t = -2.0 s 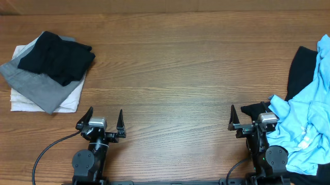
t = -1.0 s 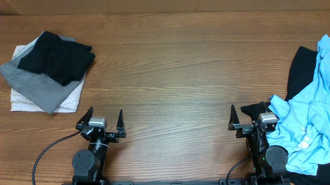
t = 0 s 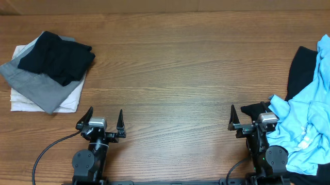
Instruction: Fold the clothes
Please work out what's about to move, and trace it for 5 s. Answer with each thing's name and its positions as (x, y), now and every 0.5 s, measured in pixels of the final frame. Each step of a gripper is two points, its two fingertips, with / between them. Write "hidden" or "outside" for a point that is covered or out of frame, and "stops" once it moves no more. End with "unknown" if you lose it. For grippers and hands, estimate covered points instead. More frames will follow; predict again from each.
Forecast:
light blue printed T-shirt: (307, 117) (307, 117) (303, 118) (303, 118) (303, 118) (303, 118) (304, 116) (288, 108) (269, 99) (249, 92) (247, 92)
large black garment: (303, 119) (303, 119) (303, 119) (303, 119) (303, 119) (303, 119) (303, 119) (298, 118) (291, 117) (285, 117) (285, 117)
robot's left gripper: (93, 108)/(121, 110) (92, 109)/(120, 111) (85, 104)/(115, 105) (93, 99)/(122, 102) (95, 98)/(122, 101) (95, 98)/(122, 101) (95, 98)/(121, 101) (95, 97)/(121, 100) (94, 97)/(122, 100) (101, 92)/(128, 97) (137, 90)/(157, 92)
robot's right gripper: (232, 106)/(260, 102) (235, 107)/(262, 106) (245, 91)/(276, 94) (260, 90)/(287, 103) (266, 99)/(285, 115) (276, 108)/(277, 109) (282, 106)/(282, 106) (271, 60)/(271, 60) (190, 45)/(190, 45) (171, 60)/(194, 56) (269, 65)/(293, 83)

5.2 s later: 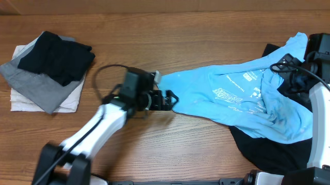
light blue printed T-shirt: (246, 92) (246, 92) (246, 92) (239, 91) (222, 87) (204, 83) (194, 81) (192, 79) (179, 73) (175, 70) (174, 67)
large black garment: (285, 117) (285, 117) (285, 117) (282, 117) (274, 116) (266, 116) (261, 116) (263, 118) (279, 124) (284, 126) (285, 127)
robot's left gripper: (158, 99)/(177, 99) (184, 99)/(184, 99) (166, 106)/(179, 101) (177, 103)/(182, 101) (160, 71)/(160, 71) (116, 43)/(116, 43) (109, 46)/(109, 46) (105, 51)/(105, 51) (97, 39)/(97, 39) (95, 19)/(98, 17) (113, 75)/(134, 66)
robot's right gripper: (277, 69)/(300, 88) (278, 70)/(301, 89) (277, 71)/(301, 89) (277, 72)/(301, 90) (281, 76)/(295, 86) (276, 84)/(284, 89) (252, 80)/(254, 81) (249, 77)/(251, 78) (318, 100)/(321, 103) (307, 78)/(313, 84) (254, 101)/(261, 106)

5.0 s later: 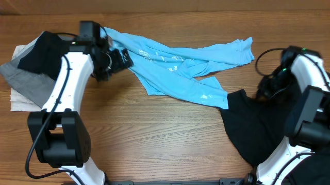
light blue printed T-shirt: (174, 67) (173, 67) (173, 67) (173, 67) (172, 68) (166, 75) (155, 71) stops
large black garment: (285, 127) (291, 127) (296, 126) stops
robot's left gripper: (113, 75)/(134, 66) (139, 100)/(154, 96) (139, 100)/(155, 96) (146, 97)/(159, 94) (146, 95)/(156, 92) (139, 115)/(139, 115) (81, 93)/(98, 84) (108, 111)/(127, 103) (118, 105)/(130, 100) (121, 103)/(129, 98) (127, 98)/(127, 98)
robot's right gripper: (254, 101)/(261, 106) (244, 112)/(251, 117) (287, 120)/(291, 128) (302, 107)/(306, 116) (299, 104)/(304, 113) (286, 94)/(292, 102) (248, 79)/(259, 85) (245, 80)/(257, 86) stops

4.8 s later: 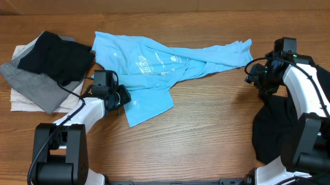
light blue printed T-shirt: (155, 71) (155, 73) (151, 81) (153, 80) (155, 78) (157, 77) (157, 77) (159, 77) (163, 78) stops
robot's left gripper: (123, 99)/(129, 96) (128, 114)/(128, 114) (105, 125)/(105, 125) (105, 125)/(105, 125) (105, 122)/(105, 122) stops
robot's right gripper: (245, 81)/(257, 87) (245, 82)/(257, 88) (235, 80)/(247, 85) (222, 73)/(235, 76) (228, 74)/(228, 74) (228, 26)/(249, 30) (232, 52)/(243, 54) (234, 65)/(234, 65) (255, 91)/(263, 93) (249, 78)/(257, 81) (243, 76)/(251, 81)

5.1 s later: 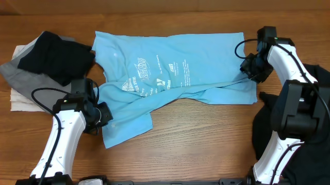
light blue printed T-shirt: (166, 79) (166, 79) (166, 79) (167, 76) (171, 69) (176, 69) (181, 75) (179, 41) (174, 13) (177, 33) (182, 64)
robot's left gripper: (105, 121)/(105, 121) (105, 121)/(105, 121) (105, 121)/(105, 121) (106, 118)/(106, 118) (101, 85)/(101, 85) (63, 64)/(63, 64) (68, 39)/(68, 39) outside outside (131, 71)/(131, 71) (127, 119)/(127, 119)
robot's right gripper: (244, 74)/(252, 80) (246, 77)/(253, 83) (250, 80)/(254, 83) (254, 86)/(255, 86) (284, 58)/(284, 58) outside (316, 28)/(316, 28) outside outside (278, 66)/(278, 66) (271, 108)/(271, 108)

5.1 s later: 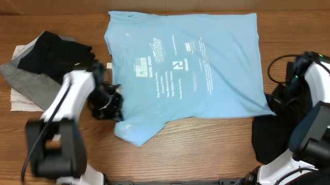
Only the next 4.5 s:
light blue printed T-shirt: (183, 70) (183, 74) (180, 78) (179, 69) (179, 68) stops
robot's left gripper: (121, 120)/(121, 120) (98, 124)/(98, 123) (97, 121)/(97, 121) (99, 97)/(100, 97) (102, 88)/(102, 88) (102, 83)/(102, 83) (103, 79)/(103, 79) (104, 79)/(104, 78) (102, 78)/(103, 78) (106, 82)/(109, 79)
robot's right gripper: (275, 113)/(276, 113) (284, 116)/(284, 116) (286, 112)/(286, 112) (279, 84)/(279, 84) (273, 78)/(273, 78) (267, 69)/(267, 69) (264, 64)/(265, 65) (262, 63)/(264, 64) (255, 71)/(265, 77) (262, 90)/(264, 91)

